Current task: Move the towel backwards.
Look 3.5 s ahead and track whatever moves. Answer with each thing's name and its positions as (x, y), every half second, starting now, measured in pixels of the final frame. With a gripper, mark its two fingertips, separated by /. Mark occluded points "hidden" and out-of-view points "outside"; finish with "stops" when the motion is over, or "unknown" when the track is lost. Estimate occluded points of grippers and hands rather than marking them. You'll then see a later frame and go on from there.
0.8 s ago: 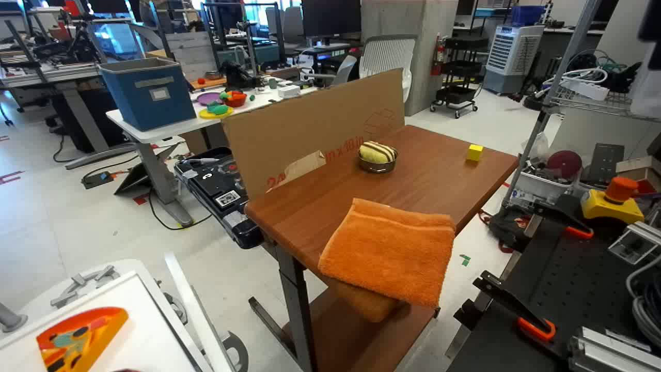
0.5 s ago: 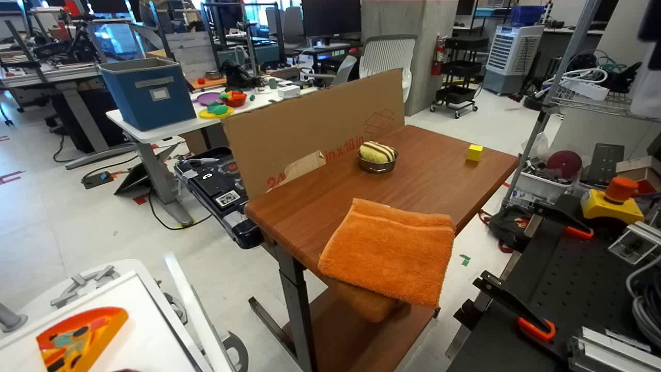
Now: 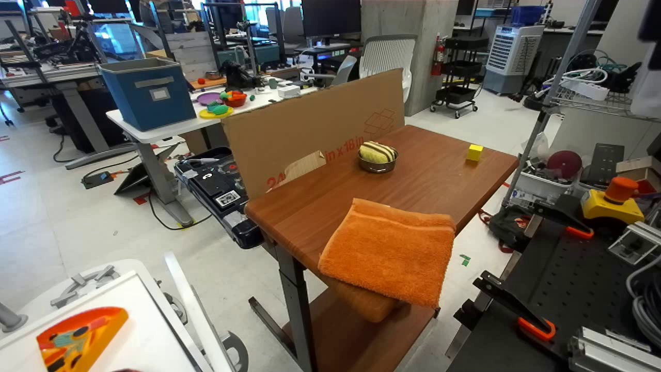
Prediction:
orange towel: (389, 251) (389, 251) (389, 251) (389, 251) (389, 251) (347, 234) (306, 210) (289, 215)
black robot gripper: outside outside (463, 149)/(500, 137) (404, 221)/(435, 193) (404, 271)/(428, 234) (359, 250)/(385, 221) (310, 224)/(341, 200) (281, 225)/(319, 198)

